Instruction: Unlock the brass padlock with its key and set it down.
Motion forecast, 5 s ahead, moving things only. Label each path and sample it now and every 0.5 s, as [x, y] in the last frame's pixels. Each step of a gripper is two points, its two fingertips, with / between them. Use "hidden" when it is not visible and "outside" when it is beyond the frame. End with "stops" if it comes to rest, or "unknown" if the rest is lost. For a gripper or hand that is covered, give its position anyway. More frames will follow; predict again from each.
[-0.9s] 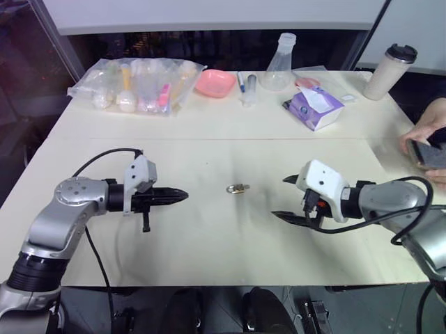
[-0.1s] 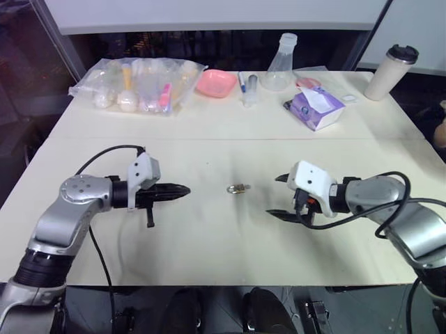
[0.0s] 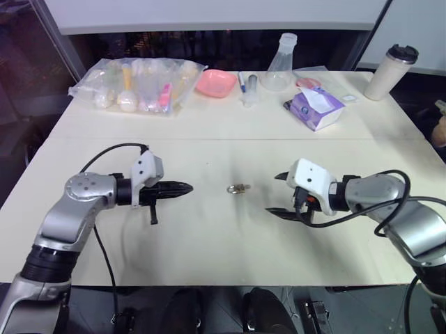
brass padlock with key: [238, 189] [238, 189] [240, 189] [244, 191] [230, 171] [231, 162] [230, 164] [229, 167] [225, 170] stops
left gripper: [193, 187]/[193, 189] [230, 164]/[235, 192] [238, 173]/[242, 199] [247, 186]/[249, 196] [234, 169]/[233, 177] [235, 159]/[233, 168] [235, 161]/[233, 171] [236, 164]/[233, 173] [230, 167]/[228, 177] stops
right gripper: [274, 177]/[265, 209] [277, 173]/[266, 205] [286, 179]/[272, 209] [286, 178]/[272, 209] [268, 152]/[257, 185] [243, 142]/[238, 172] [240, 154]/[237, 171] [236, 167]/[236, 169] [234, 153]/[237, 174] [229, 157]/[231, 176] [225, 167]/[225, 175]

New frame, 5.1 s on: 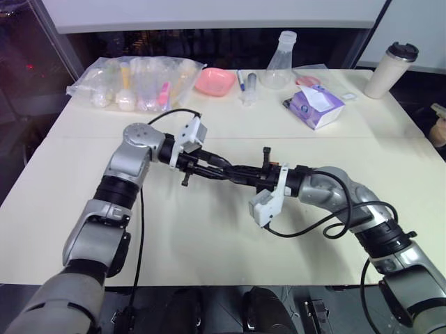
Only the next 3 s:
left gripper: [232, 166]/[228, 178] [226, 156]/[224, 173] [219, 143]/[220, 166] [219, 158]/[219, 168] [217, 165]/[217, 168] [210, 158]/[210, 161] [198, 159]/[198, 161]

